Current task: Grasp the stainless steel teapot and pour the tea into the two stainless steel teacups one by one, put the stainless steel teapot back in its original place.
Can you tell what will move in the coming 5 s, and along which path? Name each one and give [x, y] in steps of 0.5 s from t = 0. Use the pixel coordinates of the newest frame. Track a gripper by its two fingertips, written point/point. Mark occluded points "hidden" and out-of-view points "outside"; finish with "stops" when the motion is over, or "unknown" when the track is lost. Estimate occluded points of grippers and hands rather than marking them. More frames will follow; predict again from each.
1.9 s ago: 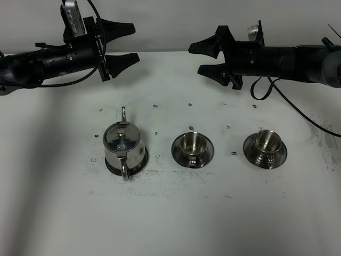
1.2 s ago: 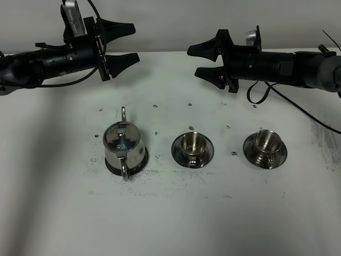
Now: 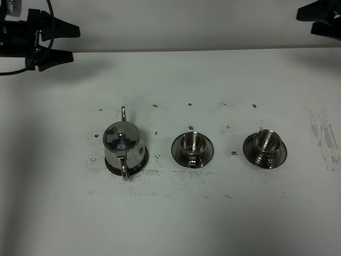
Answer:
left gripper: [79, 31]/[73, 57] [69, 34]/[59, 58] [69, 34]/[59, 58] [69, 35]/[59, 58] [69, 35]/[59, 57] [69, 35]/[59, 57] [69, 35]/[59, 57] [69, 35]/[59, 57] [69, 35]/[59, 56] [69, 35]/[59, 55] [66, 30]/[55, 49]

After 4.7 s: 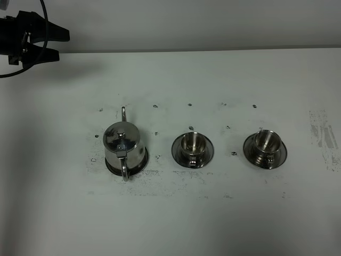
left gripper: [69, 35]/[59, 55] [65, 27]/[53, 45] [77, 34]/[64, 52] [115, 64]/[100, 84] [153, 94]/[137, 115] [183, 125]/[165, 145] [191, 147]/[172, 166] [183, 162]/[160, 179] [171, 172]/[147, 186] [163, 174]/[139, 186] [160, 175]/[136, 186]

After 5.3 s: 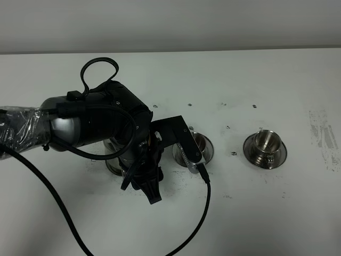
left gripper: [159, 175]/[135, 186] [149, 171]/[121, 178] [141, 168]/[111, 173] [138, 166]/[108, 172] [138, 166]/[108, 172] [137, 166]/[108, 172] [138, 167]/[114, 170] [134, 167]/[107, 172] [129, 165]/[101, 167] [124, 163]/[96, 162] [109, 159]/[83, 152]

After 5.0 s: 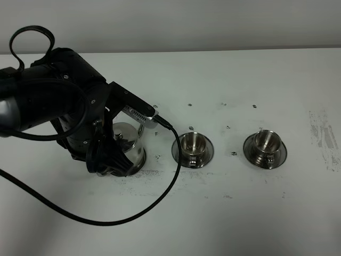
left gripper: [108, 158]/[82, 151] [104, 177]/[80, 165] [105, 179]/[81, 166] [107, 179]/[83, 166] [110, 174]/[87, 163] [112, 170]/[92, 161] [113, 167]/[96, 159] [113, 166]/[99, 159] [111, 165]/[101, 160] [110, 166]/[103, 163] [108, 165]/[103, 162]

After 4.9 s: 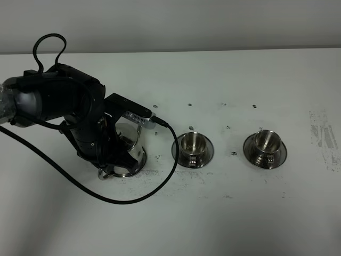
stainless steel teapot: [123, 148] [120, 142] [132, 122] [147, 106] [172, 92] [191, 85] [203, 83] [214, 85] [222, 90] [228, 92] [233, 91]
left gripper: [109, 167]/[104, 164] [105, 161]/[99, 158] [111, 136]/[107, 132] [122, 115]/[119, 111] [146, 99]/[144, 94] [166, 90]/[164, 86] [178, 86]/[177, 82] [188, 86]/[188, 82] [196, 89]/[196, 84] [203, 86]/[204, 82] [209, 82]/[211, 78]

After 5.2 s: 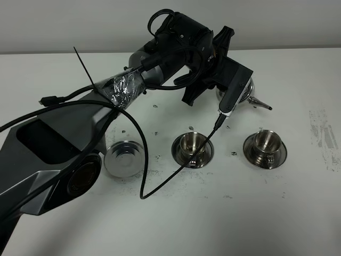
stainless steel teapot: [235, 91] [240, 95] [238, 95] [238, 95] [239, 95] [244, 94] [246, 94] [248, 93] [248, 93] stops
left gripper: [211, 81]/[213, 77] [217, 81]/[220, 78] [218, 79]/[222, 76] [221, 77]/[224, 75] [223, 76]/[226, 74] [229, 75]/[233, 72] [232, 74]/[236, 71] [235, 74]/[238, 71] [235, 73]/[239, 70] stops

